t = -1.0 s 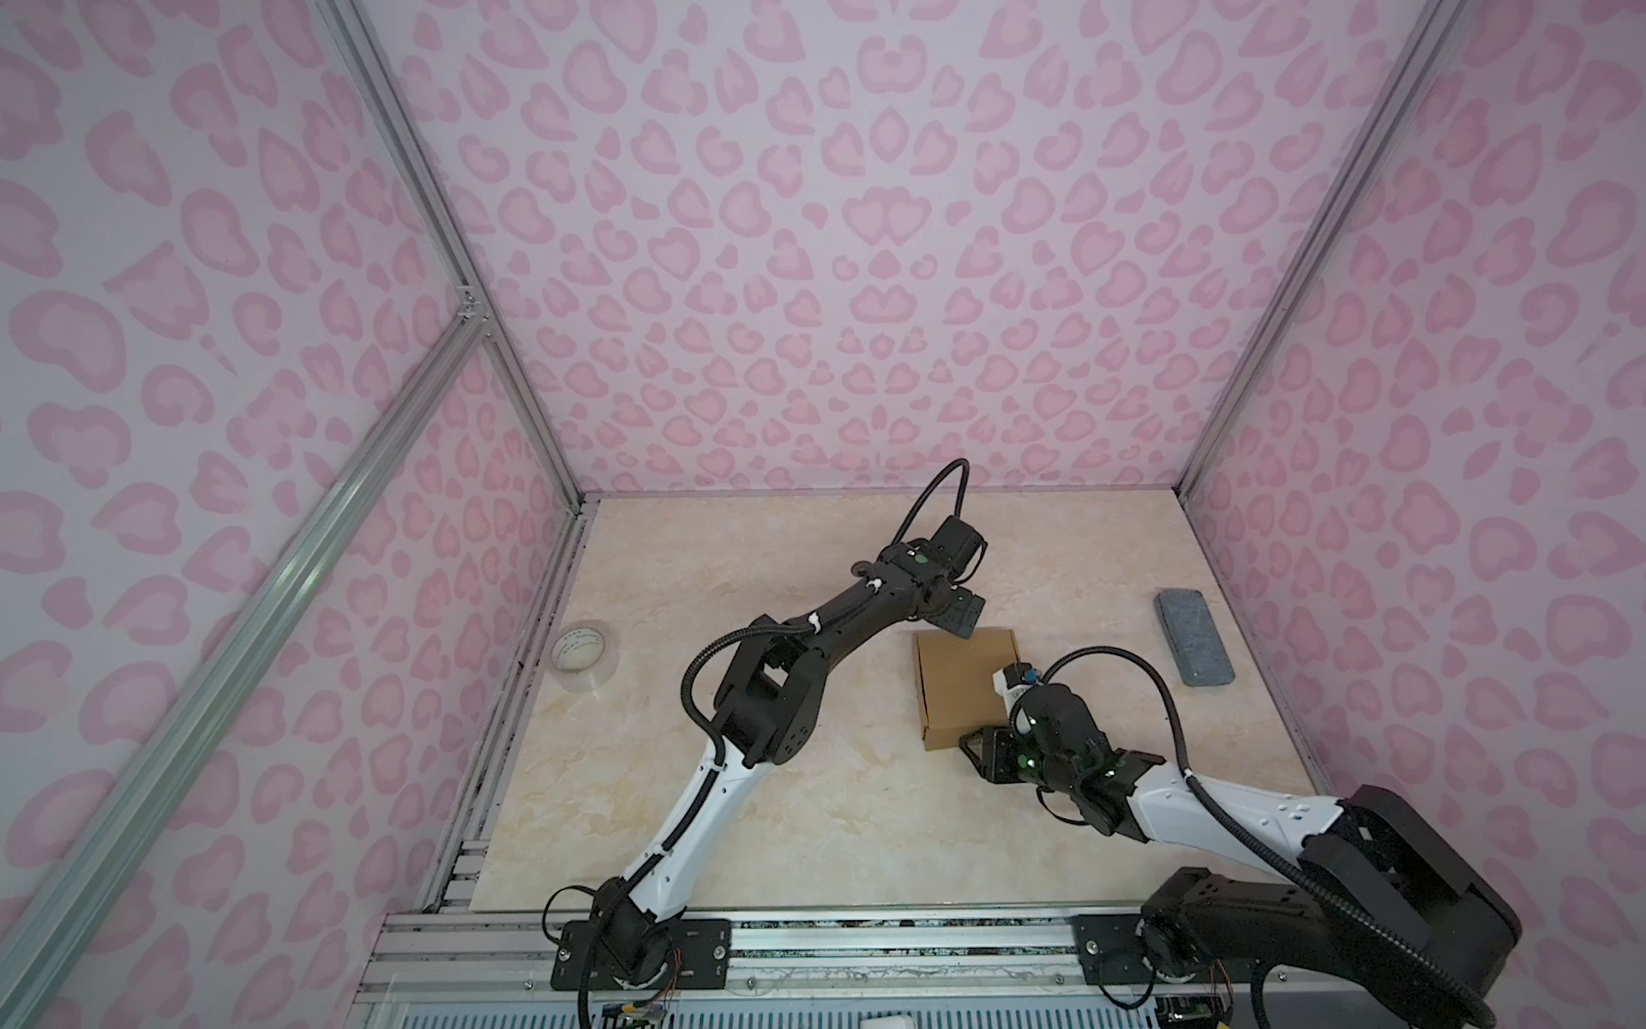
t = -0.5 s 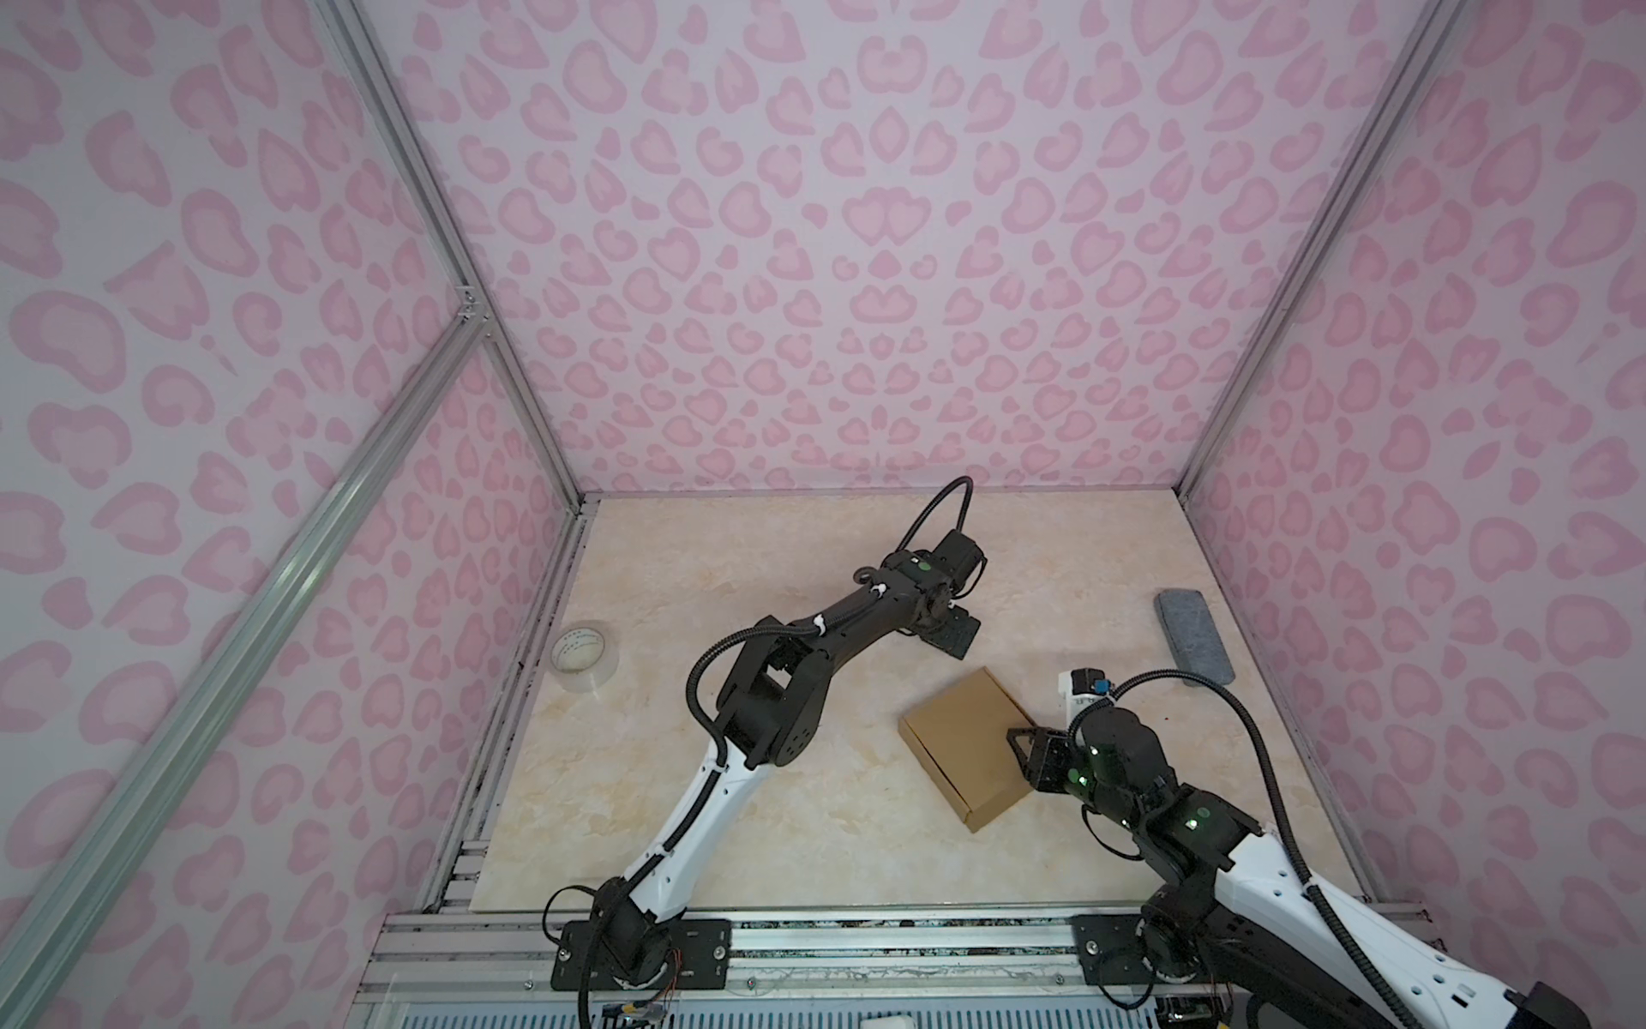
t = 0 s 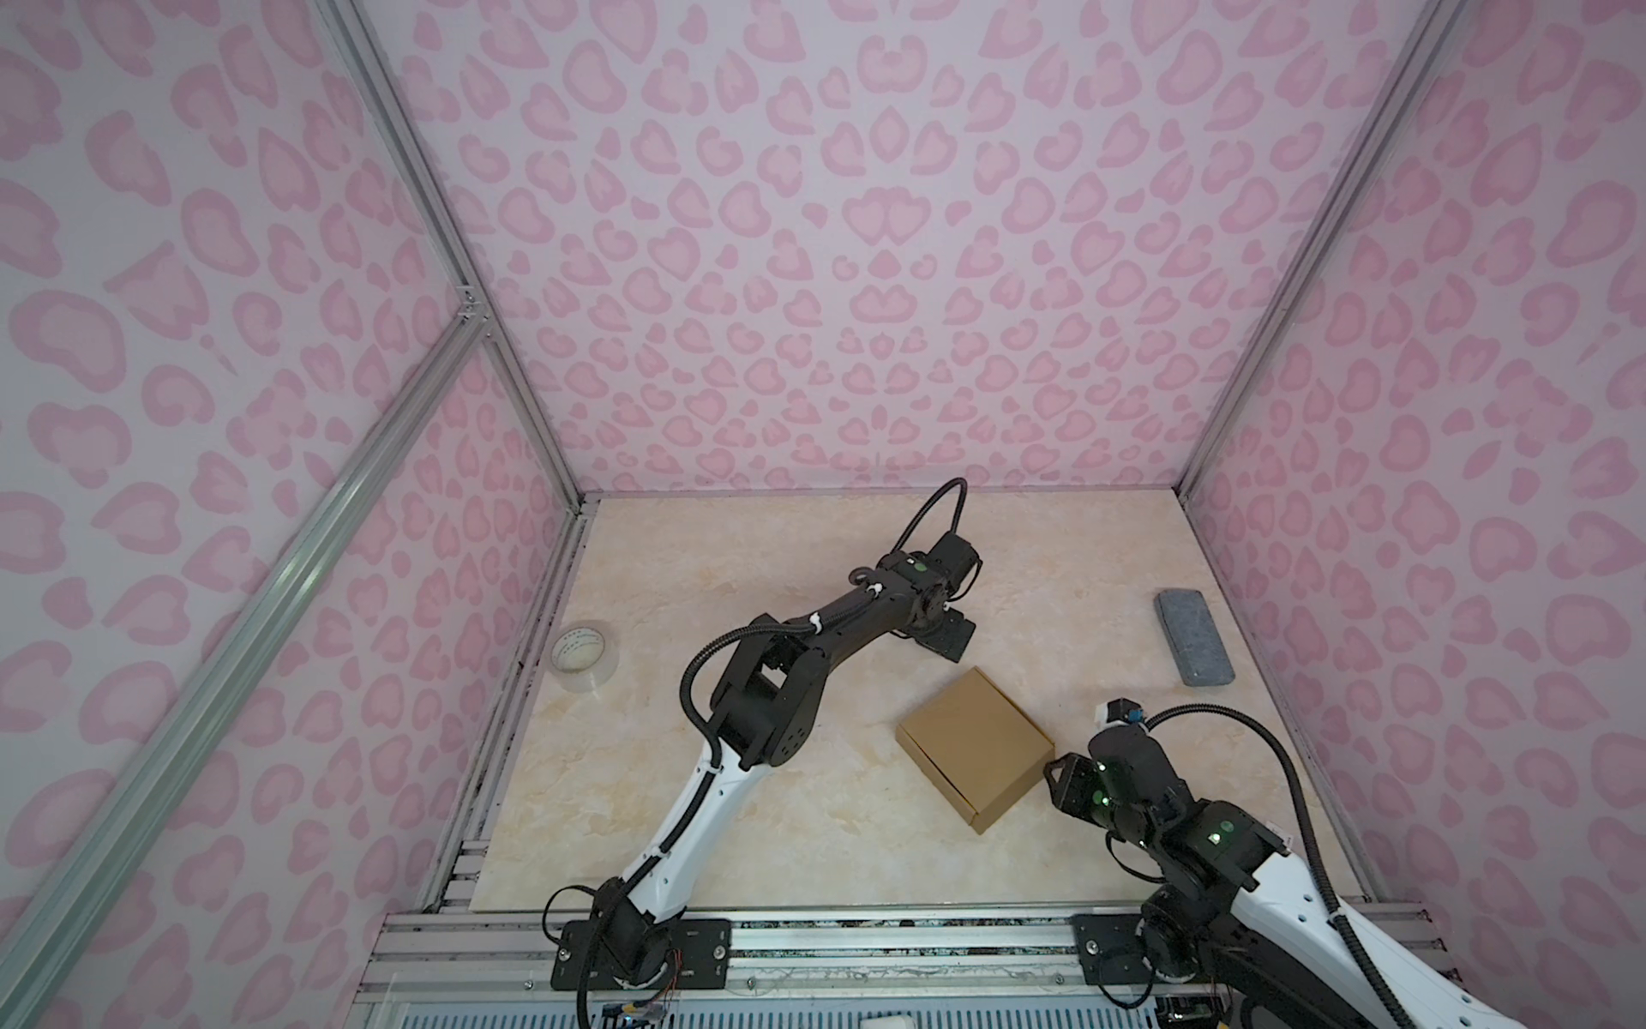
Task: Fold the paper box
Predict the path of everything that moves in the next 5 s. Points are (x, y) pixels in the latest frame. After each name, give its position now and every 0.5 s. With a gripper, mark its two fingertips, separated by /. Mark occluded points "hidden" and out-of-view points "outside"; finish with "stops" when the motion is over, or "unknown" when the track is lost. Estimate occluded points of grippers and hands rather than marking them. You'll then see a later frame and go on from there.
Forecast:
brown cardboard box: (975, 749) (977, 751) (974, 745) (970, 738) (970, 746) (968, 747) (965, 746) (971, 740) (975, 728) (969, 718) (964, 715)
robot's left gripper: (905, 622)/(956, 647) (904, 644)/(958, 667) (908, 649)/(963, 669) (912, 644)/(967, 664) (893, 642)/(950, 659) (863, 665)/(921, 678) (868, 676)/(926, 686) (874, 682)/(932, 687) (876, 683)/(933, 685) (860, 668)/(919, 669) (825, 603)/(889, 600)
robot's right gripper: (1046, 770)/(1068, 778) (1049, 773)/(1069, 782) (1036, 762)/(1056, 772) (1031, 770)/(1053, 780) (1027, 796)/(1051, 804) (982, 814)/(1007, 816) (961, 812)/(988, 810) (968, 806)/(996, 803) (984, 794)/(1014, 793) (970, 757)/(1000, 758) (1011, 684)/(1053, 690)

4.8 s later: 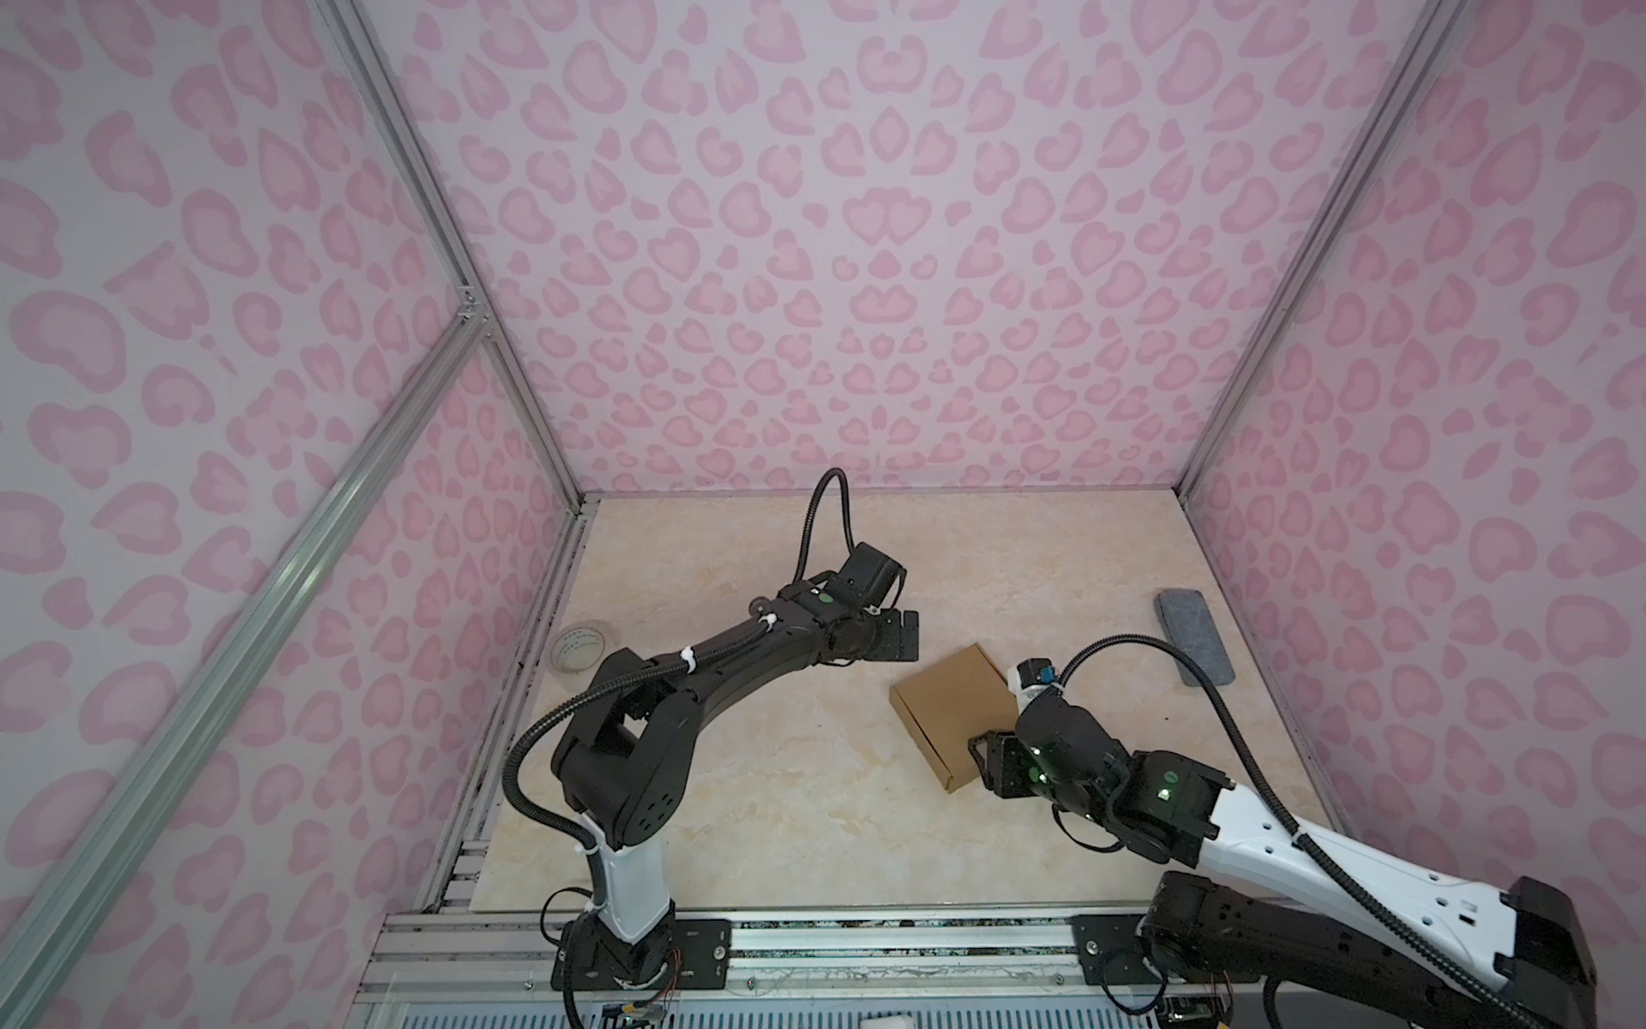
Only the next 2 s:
robot's left gripper: (851, 640)/(912, 639) (753, 603)/(820, 607) (610, 645)/(676, 624) (605, 651)/(668, 633) (620, 639)/(683, 626)
robot's right gripper: (972, 742)/(1005, 741) (1059, 621)/(1122, 640) (1128, 623)/(1195, 650) (1107, 623)/(1174, 639) (1097, 625)/(1163, 636)

